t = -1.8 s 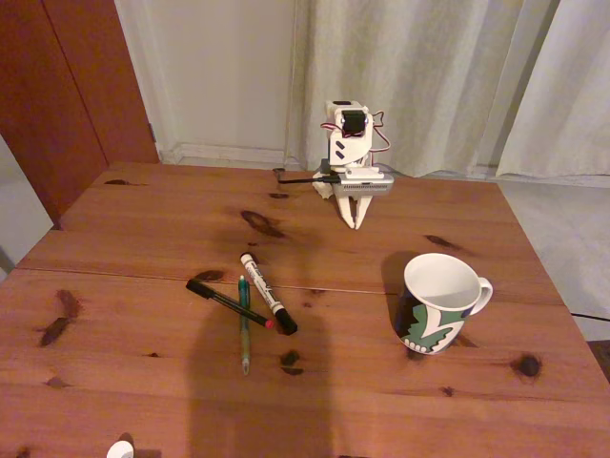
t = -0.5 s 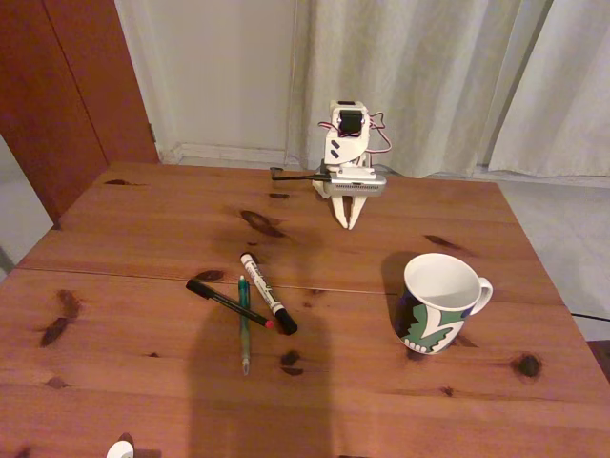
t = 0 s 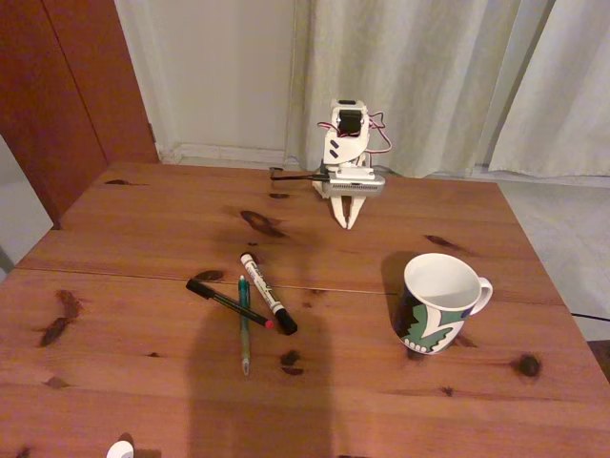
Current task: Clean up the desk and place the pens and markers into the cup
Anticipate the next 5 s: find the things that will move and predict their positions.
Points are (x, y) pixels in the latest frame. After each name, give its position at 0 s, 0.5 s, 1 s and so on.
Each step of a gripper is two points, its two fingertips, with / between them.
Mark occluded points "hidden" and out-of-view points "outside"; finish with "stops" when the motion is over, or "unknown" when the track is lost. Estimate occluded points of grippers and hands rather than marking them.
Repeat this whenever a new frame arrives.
gripper: (346, 226)/(346, 226) (341, 214)/(341, 214) (325, 244)/(325, 244) (322, 264)/(321, 264) (271, 242)/(271, 242) (251, 259)/(251, 259) (262, 275)/(261, 275) (264, 277)/(256, 276) (266, 277)/(254, 276) (271, 278)/(258, 277) (271, 278)/(266, 278)

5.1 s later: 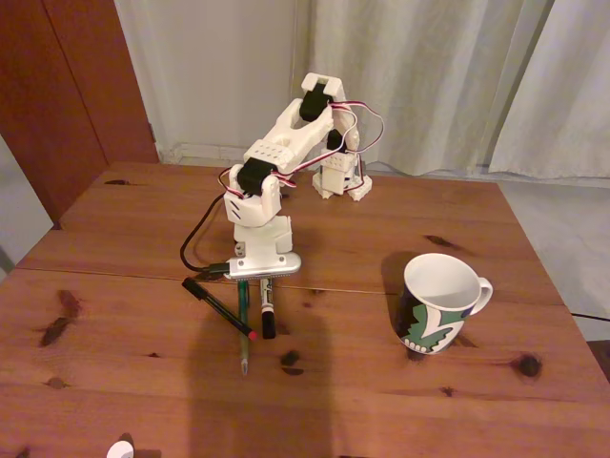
white marker with black cap: (267, 296) (263, 278) (316, 243) (404, 220) (445, 203) (471, 217) (480, 238) (464, 258) (449, 277) (435, 292) (426, 292)
gripper: (271, 278)/(266, 278) (269, 265)/(264, 264) (316, 238)/(310, 236) (400, 240)/(393, 240) (442, 213)/(434, 215) (478, 229)/(470, 231) (475, 261)/(467, 263) (455, 275)/(447, 276) (441, 282)/(433, 283) (442, 283)/(427, 285) (385, 275)/(374, 275)

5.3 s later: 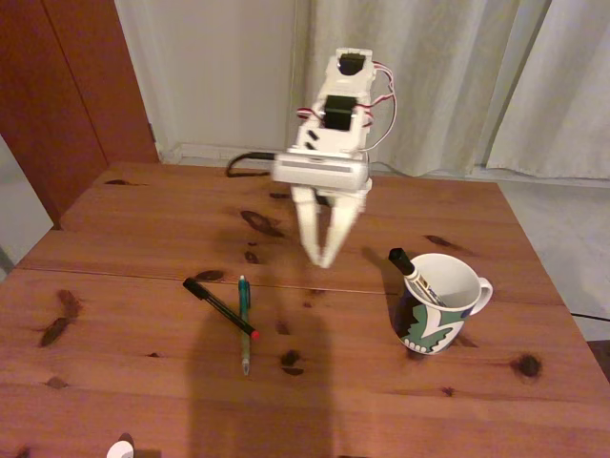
translucent teal pen: (245, 323) (245, 323) (245, 323) (245, 323) (245, 323) (245, 323) (260, 313) (285, 295) (310, 277) (344, 236) (367, 186)
black pen with red ends: (220, 307) (220, 307) (220, 307) (220, 307) (220, 307) (220, 307) (222, 305) (225, 300) (228, 296) stops
gripper: (318, 268)/(317, 268) (262, 254)/(262, 254) (258, 268)/(258, 268) (256, 285)/(256, 285) (247, 297)/(247, 297) (247, 299)/(239, 295) (251, 303)/(241, 298) (251, 302)/(247, 300) (296, 273)/(292, 272) (353, 222)/(349, 221) (376, 178)/(371, 178)

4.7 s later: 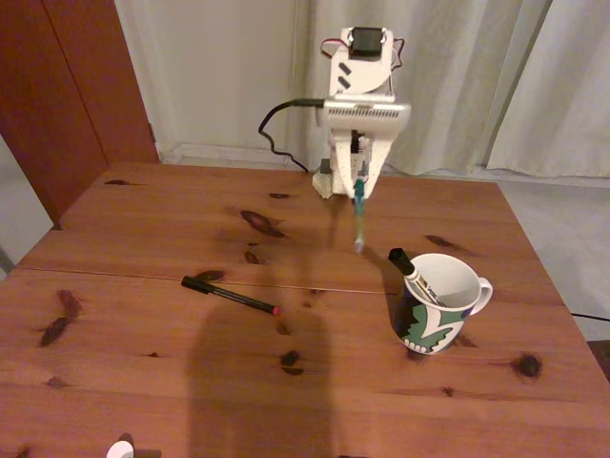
translucent teal pen: (359, 214) (373, 167) (377, 210) (433, 208) (456, 221) (460, 249) (457, 268) (449, 284) (451, 302) stops
gripper: (362, 204)/(358, 204) (378, 169)/(373, 169) (383, 211)/(378, 211) (439, 205)/(434, 206) (448, 230)/(443, 231) (454, 257)/(449, 258) (450, 270)/(445, 272) (446, 271)/(438, 273) (445, 271)/(437, 274) (394, 240)/(393, 240) (286, 267)/(286, 267)

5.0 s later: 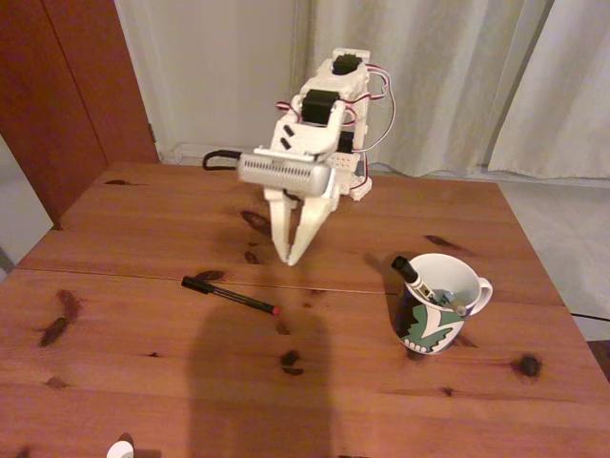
gripper: (286, 267)/(286, 267) (224, 266)/(224, 266) (198, 261)/(198, 260) (192, 257)/(192, 257) (188, 254)/(188, 254) (184, 252)/(184, 252) (179, 248)/(179, 248) (187, 245)/(187, 245) (223, 228)/(223, 228) (217, 262)/(217, 262) (224, 283)/(224, 283)

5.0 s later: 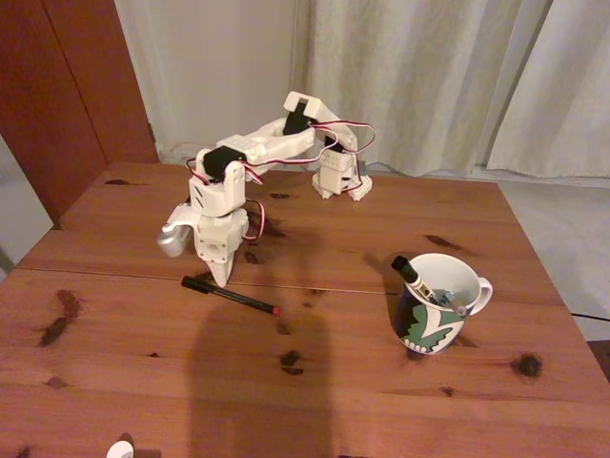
black pen with red ends: (230, 295) (230, 295) (228, 297) (227, 299) (224, 299) (219, 300) (250, 266) (291, 223) (332, 179) (362, 203) (375, 212)
gripper: (224, 283)/(224, 283) (232, 290)/(234, 281) (224, 301)/(226, 293) (225, 306)/(227, 298) (224, 306)/(225, 299) (220, 303)/(221, 301) (211, 270)/(213, 269) (273, 236)/(272, 234) (339, 180)/(336, 180) (373, 210)/(371, 210) (383, 217)/(380, 217)

